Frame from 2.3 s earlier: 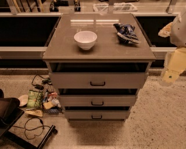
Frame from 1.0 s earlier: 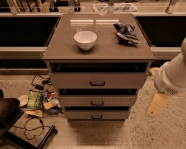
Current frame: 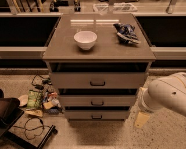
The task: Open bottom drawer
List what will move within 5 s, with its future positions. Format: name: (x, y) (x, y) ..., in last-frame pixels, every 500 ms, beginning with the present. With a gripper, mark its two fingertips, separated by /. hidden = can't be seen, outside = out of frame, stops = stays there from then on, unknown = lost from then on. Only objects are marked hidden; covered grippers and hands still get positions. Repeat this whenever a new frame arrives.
robot gripper with yellow fingers: (140, 88)/(137, 127) (131, 95)/(130, 131) (124, 102)/(125, 134) (121, 104)/(122, 135) (118, 108)/(119, 137) (116, 109)/(117, 137) (115, 110)/(115, 138) (114, 112)/(114, 139) (113, 112)/(113, 137) (112, 111)/(112, 135) (111, 110)/(111, 133)

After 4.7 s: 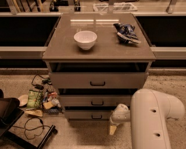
grey drawer with black handle: (97, 114) (97, 114) (97, 114) (97, 114) (97, 116) (97, 116) (97, 117) (97, 119) (97, 120) (97, 121) (97, 123)
robot gripper with yellow fingers: (112, 111)/(111, 135) (111, 109)/(110, 132) (111, 108)/(110, 130) (111, 111)/(110, 127) (111, 114)/(111, 122) (111, 116)/(111, 122) (111, 117)/(111, 123) (112, 120)/(112, 126) (112, 122)/(112, 128) (114, 125)/(113, 131) (114, 128)/(114, 134)

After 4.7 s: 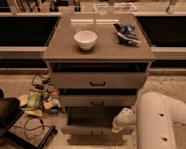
grey drawer with black handle: (97, 122) (97, 123) (97, 125) (97, 126) (97, 127) (97, 127) (97, 127) (97, 127) (97, 127) (97, 127) (97, 129)
robot gripper with yellow fingers: (114, 126)/(113, 132) (115, 130)/(114, 135) (115, 132)/(115, 138) (116, 135)/(116, 141) (117, 137)/(116, 143) (117, 137)/(116, 143) (117, 134)/(116, 146) (118, 130)/(116, 148) (119, 131)/(117, 148) (119, 135)/(118, 148) (120, 141)/(119, 148)

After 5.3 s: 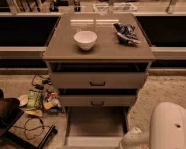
robot gripper with yellow fingers: (121, 146)/(120, 148) (121, 147)/(120, 148) (121, 148)/(121, 148) (122, 148)/(122, 148) (122, 148)/(122, 148) (122, 148)/(122, 148) (122, 148)/(122, 148) (122, 148)/(122, 148) (123, 147)/(121, 148) (123, 144)/(121, 148) (123, 141)/(120, 148)

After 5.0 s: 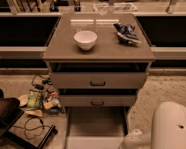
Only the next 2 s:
robot gripper with yellow fingers: (123, 141)/(120, 148) (123, 137)/(123, 148) (128, 130)/(128, 148) (135, 121)/(135, 148) (142, 112)/(141, 148)

